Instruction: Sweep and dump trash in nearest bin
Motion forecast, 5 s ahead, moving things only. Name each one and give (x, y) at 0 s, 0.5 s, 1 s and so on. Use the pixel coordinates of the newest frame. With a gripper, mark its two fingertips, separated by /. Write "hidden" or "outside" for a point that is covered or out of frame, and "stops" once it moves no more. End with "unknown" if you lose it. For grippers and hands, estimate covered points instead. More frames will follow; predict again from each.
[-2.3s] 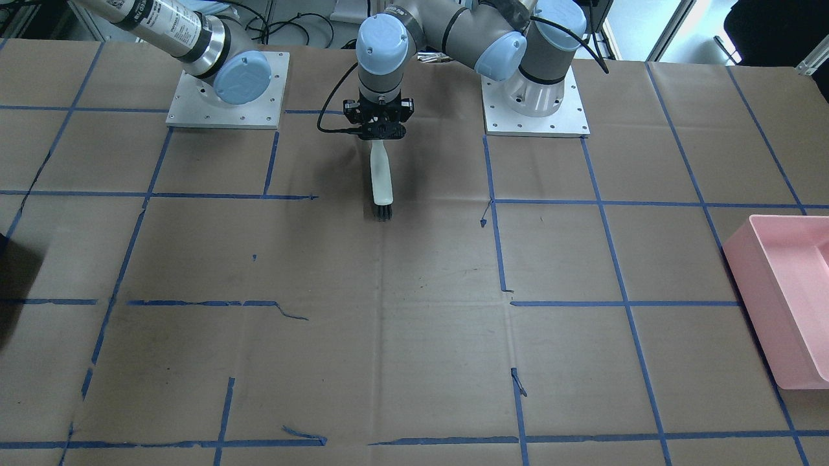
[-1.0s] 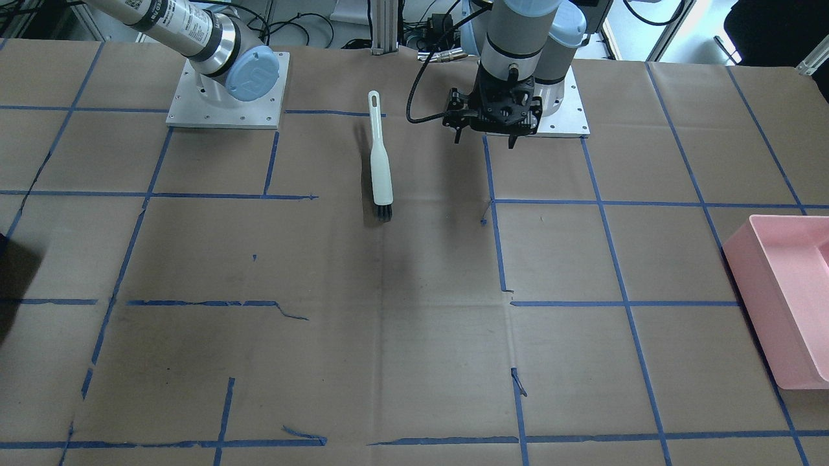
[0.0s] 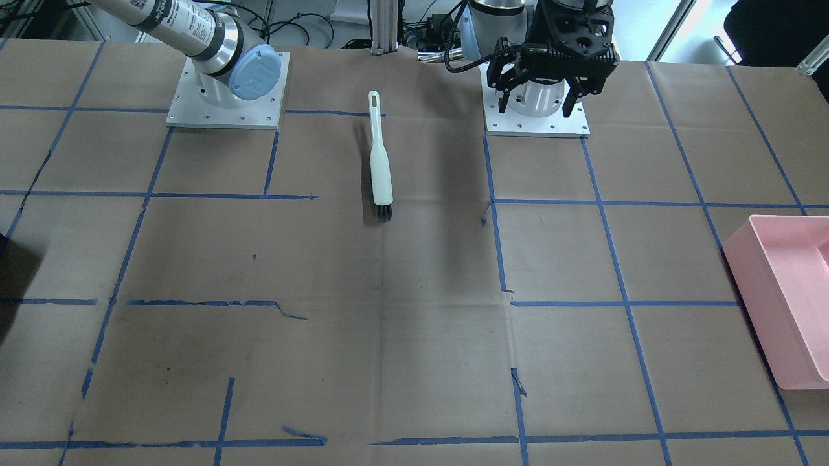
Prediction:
pale green dustpan: hidden hidden hidden hidden (8, 220) (41, 249) (95, 297) (167, 331) (264, 343) (362, 355) (374, 359)
robot's left gripper: (562, 115)/(504, 111) (563, 118)/(505, 112) (567, 120)/(508, 115) (577, 122)/(519, 118) (579, 123)/(520, 119) (577, 142)/(517, 137) (582, 157)/(521, 152) (586, 148)/(523, 143) (588, 140)/(524, 135) (595, 158)/(530, 154) (601, 168)/(535, 165)
robot's right gripper: outside outside outside outside outside outside outside (154, 222)/(128, 229) (296, 255)/(274, 260) (361, 268)/(343, 270) (394, 279)/(377, 280)

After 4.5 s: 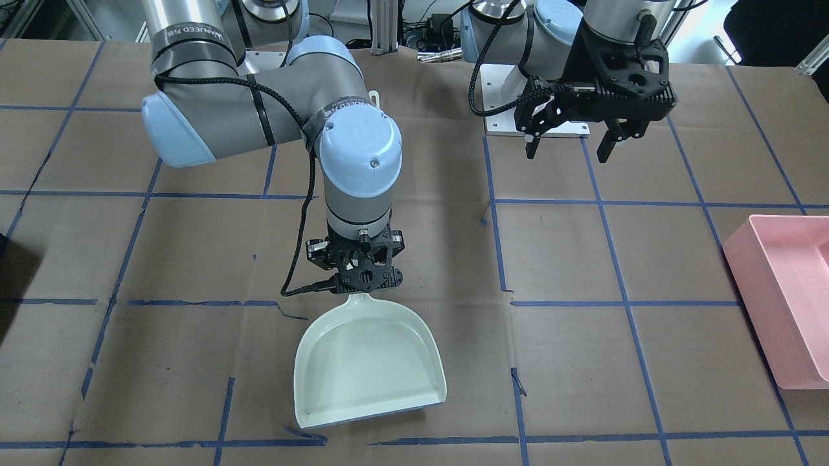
pale green dustpan: (369, 356) (374, 359) (379, 363) (385, 366) stops
robot's left gripper: (597, 160)/(532, 156) (600, 169)/(535, 165) (598, 177)/(532, 174) stops
robot's right gripper: (363, 268)/(345, 270) (396, 280)/(379, 281) (395, 287)/(377, 287) (393, 291)/(375, 290) (394, 293)/(377, 292) (400, 296)/(367, 295) (399, 297)/(347, 294) (353, 273)/(297, 270) (273, 243)/(210, 240) (224, 205)/(159, 200) (227, 170)/(163, 166)

